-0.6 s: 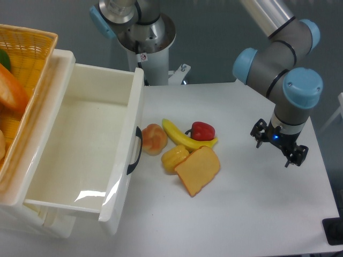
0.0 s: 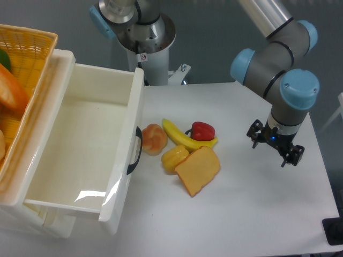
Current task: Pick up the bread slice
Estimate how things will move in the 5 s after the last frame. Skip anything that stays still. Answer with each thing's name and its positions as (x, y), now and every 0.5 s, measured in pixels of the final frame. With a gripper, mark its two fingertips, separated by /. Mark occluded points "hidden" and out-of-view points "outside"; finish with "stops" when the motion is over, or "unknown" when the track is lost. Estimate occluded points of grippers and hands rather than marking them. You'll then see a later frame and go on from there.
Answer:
bread slice: (197, 170) (197, 170) (197, 170) (197, 170) (201, 177) (203, 183) (203, 183) (203, 183) (203, 183) (203, 184) (205, 186)
gripper: (284, 162)/(257, 146) (260, 164)/(234, 147) (227, 169)/(202, 153) (210, 168)/(188, 151) (205, 165)/(195, 157) (205, 163)/(205, 163) (225, 178)/(206, 165) (230, 181)/(207, 165) (231, 184)/(208, 168) (227, 183)/(208, 171) (217, 178)/(216, 177)

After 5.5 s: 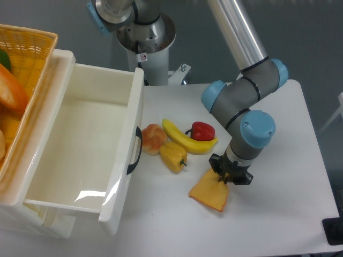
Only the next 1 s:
bread slice: (211, 191) (241, 191) (275, 186)
gripper: (224, 180)/(224, 180) (258, 182)/(258, 182) (293, 174)/(293, 174)

